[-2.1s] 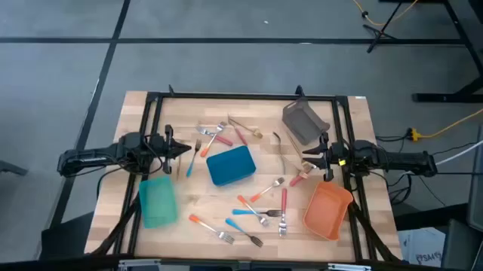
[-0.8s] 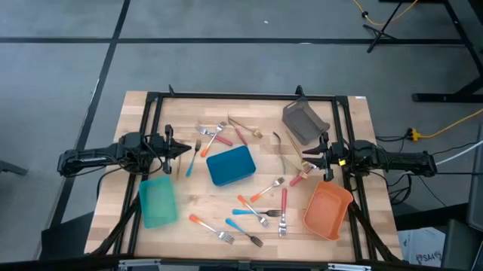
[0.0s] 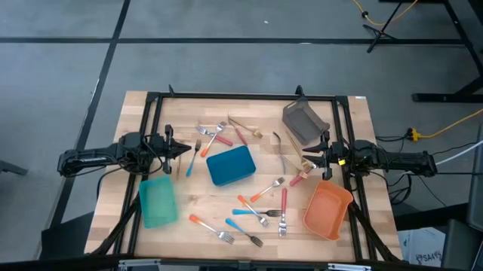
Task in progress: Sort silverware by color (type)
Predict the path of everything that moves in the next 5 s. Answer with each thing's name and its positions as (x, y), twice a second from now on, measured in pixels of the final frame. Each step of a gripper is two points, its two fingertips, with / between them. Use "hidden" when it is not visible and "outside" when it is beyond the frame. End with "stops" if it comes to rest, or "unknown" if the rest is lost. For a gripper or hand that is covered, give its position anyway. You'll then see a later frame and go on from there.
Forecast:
robot's right gripper: (302, 156)/(302, 151) (303, 155)/(303, 150) (314, 146)/(313, 140) (309, 136)/(310, 131) (295, 140)/(297, 136) (290, 156)/(291, 152) (290, 164)/(292, 160) (291, 166)/(293, 162) stops

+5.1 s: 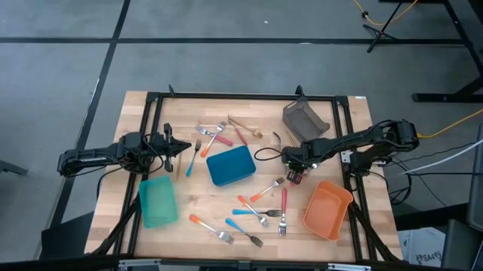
gold fork: (295, 167) (294, 166) (295, 161) (300, 149) (304, 138) (309, 126) (309, 127) stops
robot's right gripper: (293, 167)/(294, 166) (293, 166)/(293, 166) (291, 163)/(291, 163) (295, 151)/(295, 150) (304, 129)/(304, 129) (306, 119)/(306, 119) (307, 125)/(307, 125) stops

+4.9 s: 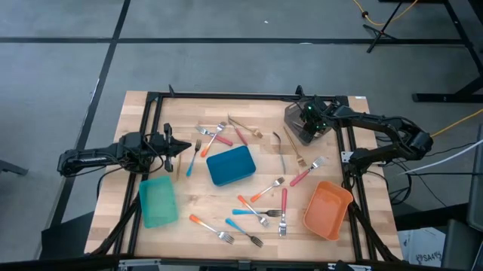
robot's right gripper: (305, 128)/(308, 124) (305, 128)/(308, 124) (308, 116)/(311, 112) (291, 123)/(295, 120) (287, 149)/(291, 145) (296, 159)/(301, 156) (296, 159)/(301, 156) (297, 154)/(302, 152) (295, 152)/(300, 149) stops

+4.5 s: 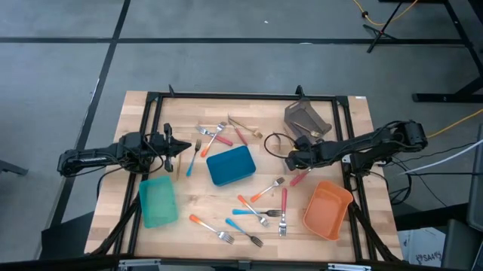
gold fork: (295, 147) (295, 147) (295, 147) (294, 147) (293, 148) (292, 148) (291, 144) (298, 133) (306, 122) (310, 117) (310, 121)
robot's right gripper: (296, 153)/(301, 150) (293, 155)/(298, 153) (294, 156)/(298, 153) (296, 155)/(296, 155) (295, 154)/(295, 154) (297, 151)/(297, 151) (300, 140)/(300, 140) (315, 123)/(315, 123) (314, 114)/(314, 114) (313, 124)/(313, 124) (311, 124)/(311, 124)

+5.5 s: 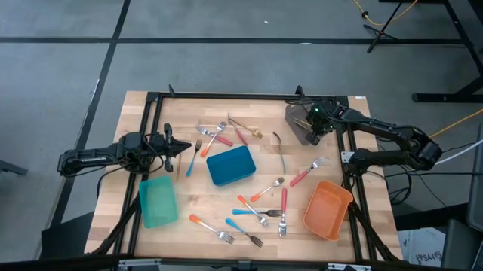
robot's right gripper: (312, 127)/(312, 127) (310, 128)/(312, 125) (308, 122)/(310, 119) (301, 119)/(303, 116) (290, 140)/(291, 136) (290, 161)/(289, 157) (301, 165)/(301, 160) (308, 164)/(307, 160) (309, 165)/(307, 162) stops

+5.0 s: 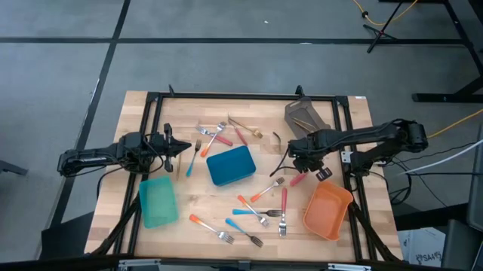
pink-handled fork: (306, 172) (306, 172) (306, 172) (306, 172) (306, 172) (306, 172) (306, 172) (305, 171) (301, 169) (296, 168) (291, 172)
robot's right gripper: (309, 168)/(307, 164) (310, 170)/(308, 167) (309, 171)/(307, 168) (309, 172)/(307, 169) (309, 172)/(307, 169) (310, 173)/(308, 170) (310, 172)/(307, 169) (308, 170)/(308, 170) (308, 169)/(308, 169) (299, 164)/(299, 164) (293, 169)/(293, 169)

